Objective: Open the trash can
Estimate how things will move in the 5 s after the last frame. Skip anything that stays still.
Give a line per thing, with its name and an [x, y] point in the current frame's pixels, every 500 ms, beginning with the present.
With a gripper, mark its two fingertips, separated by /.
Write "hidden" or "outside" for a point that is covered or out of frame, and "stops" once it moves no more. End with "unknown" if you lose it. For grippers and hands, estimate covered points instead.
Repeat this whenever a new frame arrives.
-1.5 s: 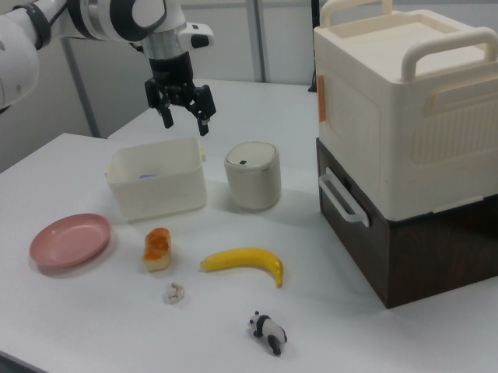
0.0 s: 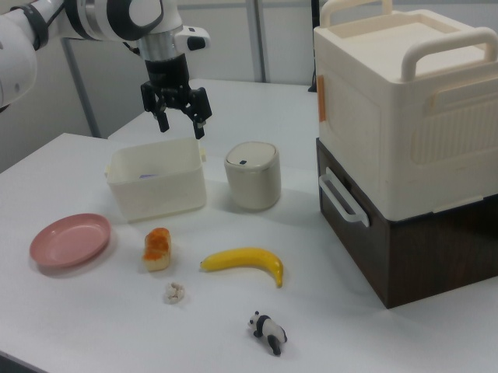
gripper: [200, 136]/[167, 131] [200, 137]/[168, 131] [200, 137]/[168, 131] [200, 137]/[168, 131] [200, 137]/[168, 132] [202, 132]/[194, 131] [217, 126]/[217, 126] [233, 136]/[233, 136] [236, 146]/[236, 146] [239, 149]/[239, 149] [246, 161]/[246, 161]

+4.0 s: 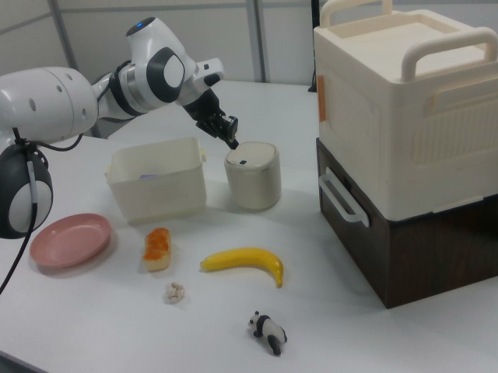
small white trash can: [253, 176] [253, 176] [253, 176] [253, 176] [254, 176] [254, 176] [254, 176] [254, 173] [254, 170] [254, 166] [254, 166]
gripper: [236, 146]/[236, 146] [239, 148]/[239, 148] [245, 160]/[245, 160] [249, 160]/[249, 160] [249, 160]/[249, 160] [249, 160]/[249, 160] [251, 153]/[251, 153] [235, 121]/[235, 121] [204, 141]/[204, 141] [185, 130]/[181, 129] [195, 129]/[166, 121]

